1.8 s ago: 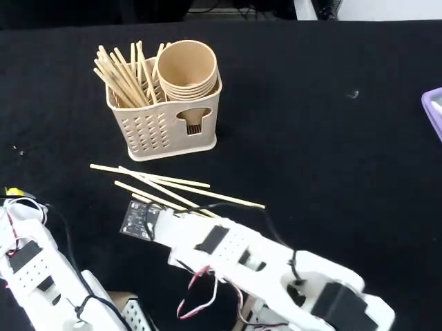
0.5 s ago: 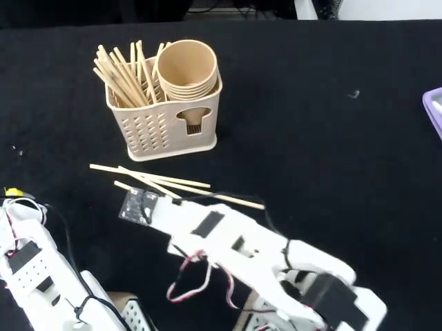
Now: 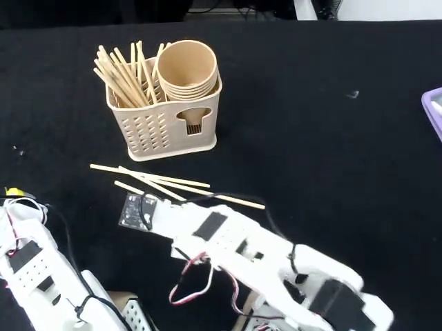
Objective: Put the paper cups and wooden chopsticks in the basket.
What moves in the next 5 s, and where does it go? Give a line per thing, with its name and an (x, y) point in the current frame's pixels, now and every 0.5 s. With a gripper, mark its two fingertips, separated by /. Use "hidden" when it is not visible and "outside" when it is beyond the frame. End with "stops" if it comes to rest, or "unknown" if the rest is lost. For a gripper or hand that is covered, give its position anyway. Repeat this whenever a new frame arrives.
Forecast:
wooden chopstick: hidden hidden hidden (171, 217) (155, 121) (133, 31) (123, 39) (128, 64) (134, 89) (135, 94) (135, 94)
wooden chopstick: hidden hidden hidden (198, 229) (167, 137) (135, 46) (127, 55) (133, 74) (139, 88) stops
right gripper: (180, 237)/(191, 214) (180, 246)/(186, 230) (180, 250)/(183, 241) (171, 223)/(174, 216) (149, 126)/(157, 118) (119, 21)/(134, 17) (113, 31)/(135, 26) (137, 102)/(159, 89) (167, 185)/(183, 167) (170, 203)/(183, 184) (167, 205)/(178, 186)

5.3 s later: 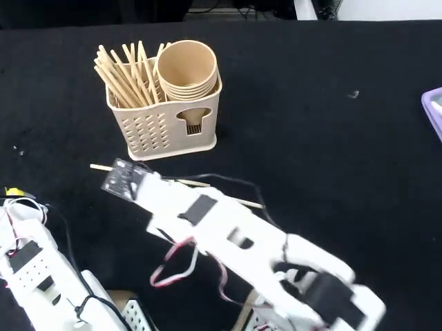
wooden chopstick: (150, 176) (150, 176) (150, 176) (150, 176) (150, 176) (150, 176) (150, 176) (150, 176) (149, 181) (140, 131) (127, 61)
wooden chopstick: (205, 192) (205, 192) (205, 192) (205, 192) (205, 192) (205, 192) (205, 192) hidden (203, 213) (176, 163) (138, 92)
wooden chopstick: hidden hidden hidden hidden (131, 33) (128, 82) (128, 99) stops
wooden chopstick: hidden hidden hidden hidden (128, 35) (126, 91) (126, 110) stops
right gripper: (164, 206)/(175, 188) (170, 199)/(173, 193) (153, 142)/(160, 135) (136, 85)/(147, 76) (119, 28)/(134, 18) (130, 50)/(155, 40) (175, 134)/(198, 121) (184, 193)/(192, 175) (182, 199)/(187, 190) (160, 155)/(167, 147) (129, 87)/(142, 77)

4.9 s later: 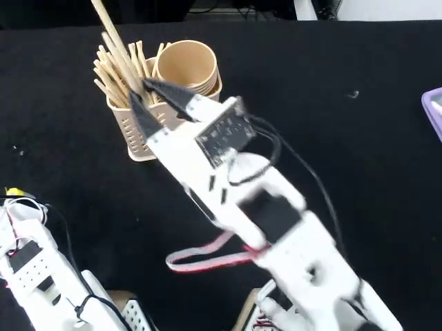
wooden chopstick: (127, 62) (127, 56) (133, 78) (138, 92) stops
wooden chopstick: (139, 96) (132, 76) (137, 85) (142, 94) stops
left gripper: (15, 219)/(22, 214) (15, 219)/(22, 214) (15, 219)/(22, 214) (28, 212)/(35, 207) (50, 206)/(57, 203) (75, 208)/(82, 207) (101, 210)/(108, 210) (101, 216)/(108, 216) stops
right gripper: (131, 92)/(144, 82) (122, 67)/(134, 58) (122, 73)/(137, 60) (188, 112)/(200, 103) (254, 150)/(261, 149) (275, 178)/(282, 177) (296, 205)/(303, 205) stops

